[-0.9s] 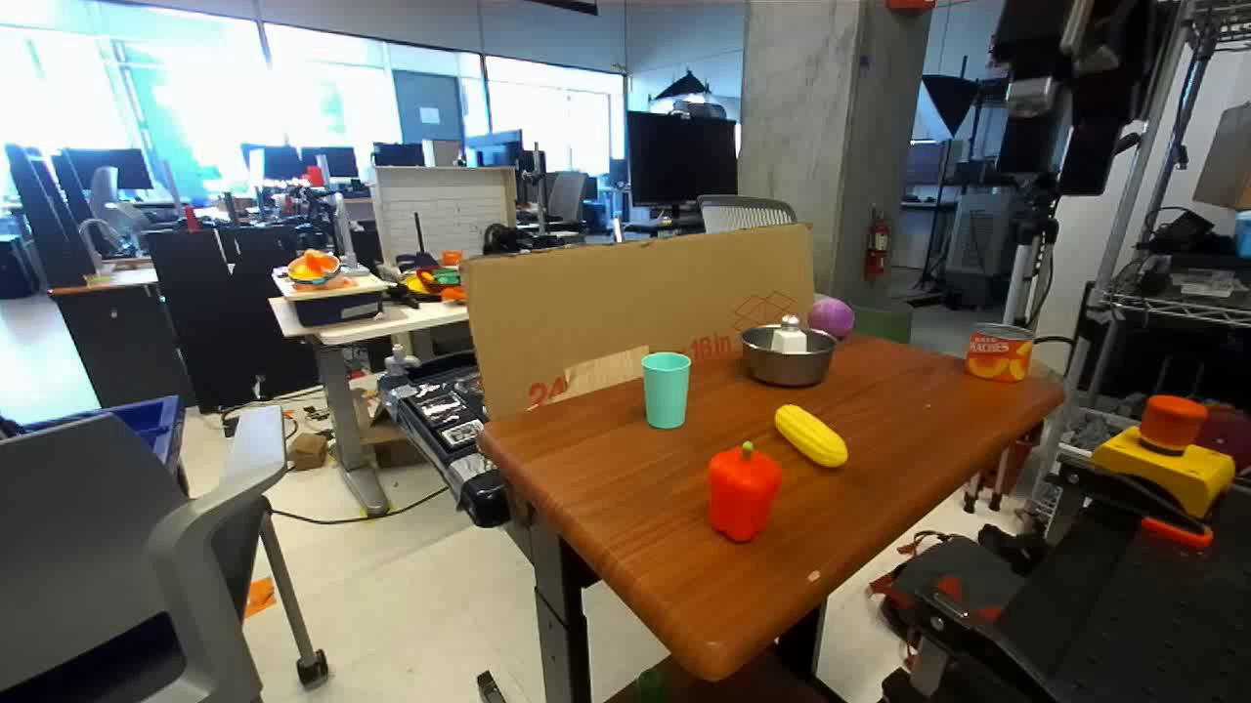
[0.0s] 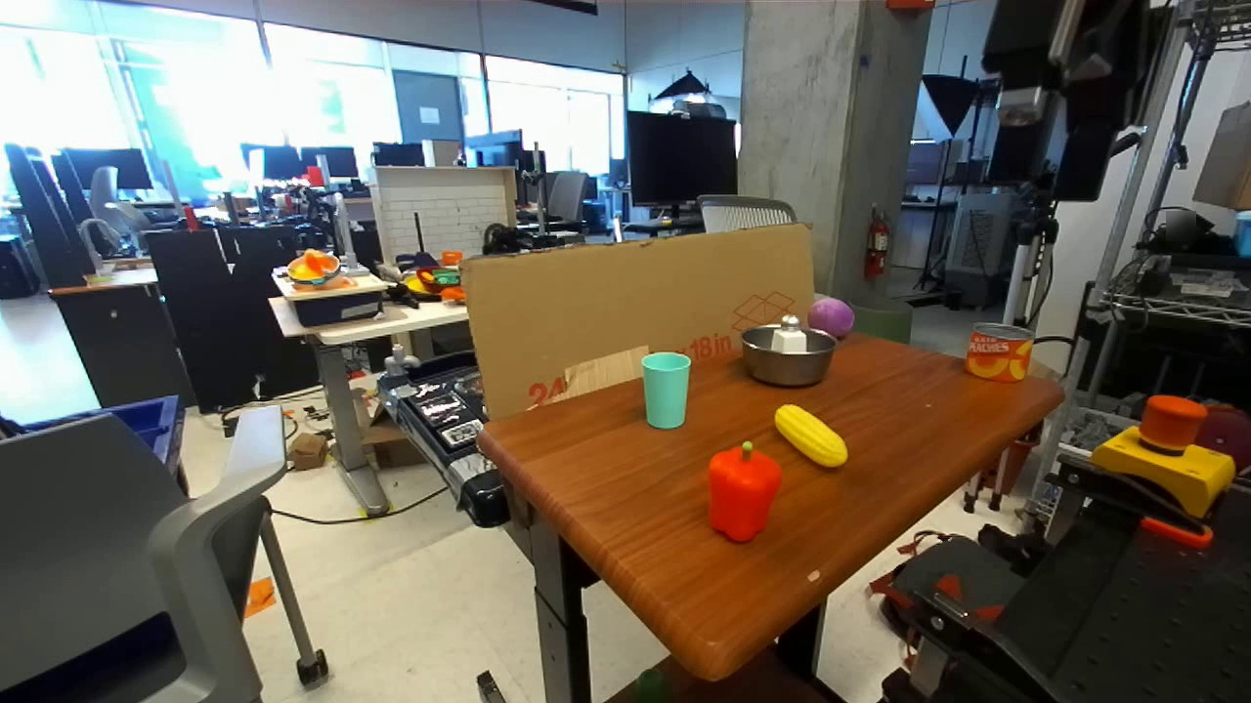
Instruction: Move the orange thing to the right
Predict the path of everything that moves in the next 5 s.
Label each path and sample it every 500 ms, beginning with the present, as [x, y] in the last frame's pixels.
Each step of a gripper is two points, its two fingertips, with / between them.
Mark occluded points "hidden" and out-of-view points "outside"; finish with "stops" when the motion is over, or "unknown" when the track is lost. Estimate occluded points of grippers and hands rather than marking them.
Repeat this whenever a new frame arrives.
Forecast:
orange bell pepper: [743, 492] [743, 492] [743, 492] [743, 492] [729, 485] [777, 356] [858, 290] [936, 283] [905, 354] [888, 371] [893, 372]
gripper: [1073, 200]/[1016, 184] [896, 282]/[815, 287] [807, 376]/[726, 412] [767, 463]/[692, 522] [741, 503]/[704, 536] [760, 383]/[722, 402] [907, 271]/[875, 279] [941, 306]/[913, 314] [916, 377]/[888, 387] [901, 384]/[867, 397] [921, 344]/[875, 366]

